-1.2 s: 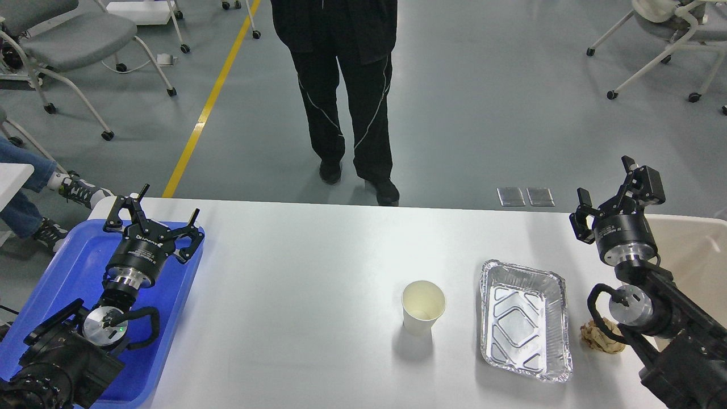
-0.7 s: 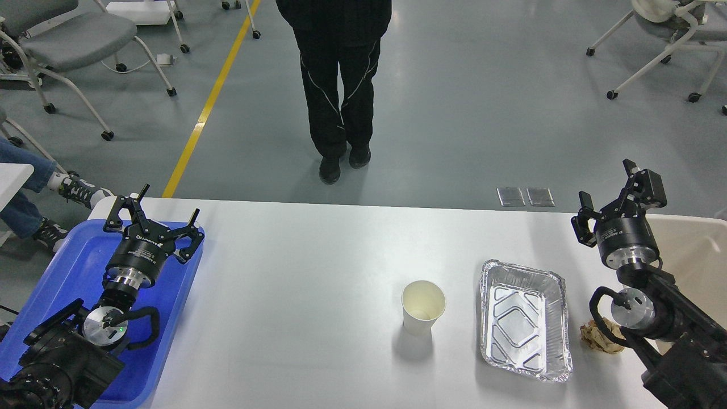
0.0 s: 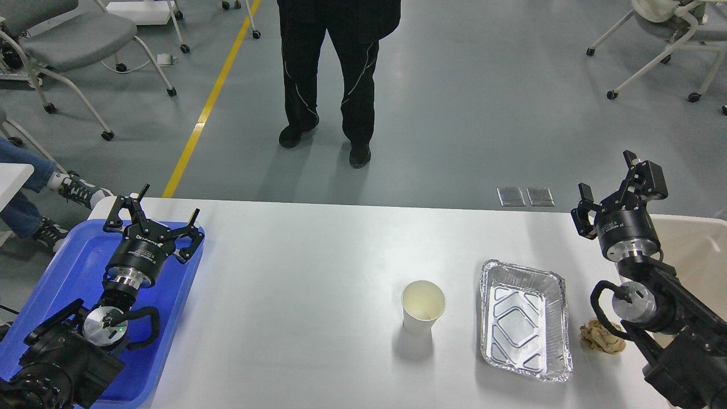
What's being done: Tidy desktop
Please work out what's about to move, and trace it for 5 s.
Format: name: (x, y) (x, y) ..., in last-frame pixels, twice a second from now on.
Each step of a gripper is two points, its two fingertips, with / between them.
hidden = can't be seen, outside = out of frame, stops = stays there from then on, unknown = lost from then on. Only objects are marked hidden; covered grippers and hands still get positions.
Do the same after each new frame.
white paper cup: (423, 308) (423, 308) (423, 308) (423, 308) (423, 308) (423, 308) (423, 308) (425, 305) (431, 297) (422, 250) (435, 171)
robot's right gripper: (638, 153)/(595, 182) (638, 156)/(596, 185) (601, 124)/(579, 162) (492, 136)/(513, 163) (423, 217)/(461, 218) (407, 271)/(445, 265) (408, 292)/(441, 286) (427, 291)/(430, 290) (432, 290)/(432, 290) (423, 245)/(423, 245) (427, 158)/(427, 158)

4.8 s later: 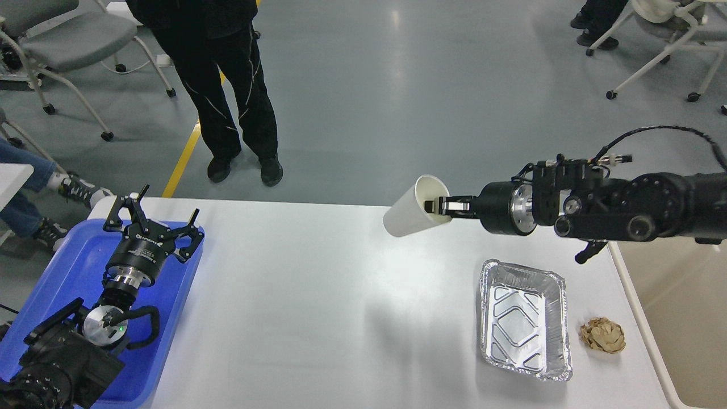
white paper cup: (417, 208) (463, 111) hidden hidden hidden (725, 262) (709, 286) hidden hidden hidden hidden
robot's right gripper: (421, 193)/(421, 193) (461, 110)/(461, 110) (632, 111)/(632, 111) outside outside outside outside outside outside outside outside/(721, 67)

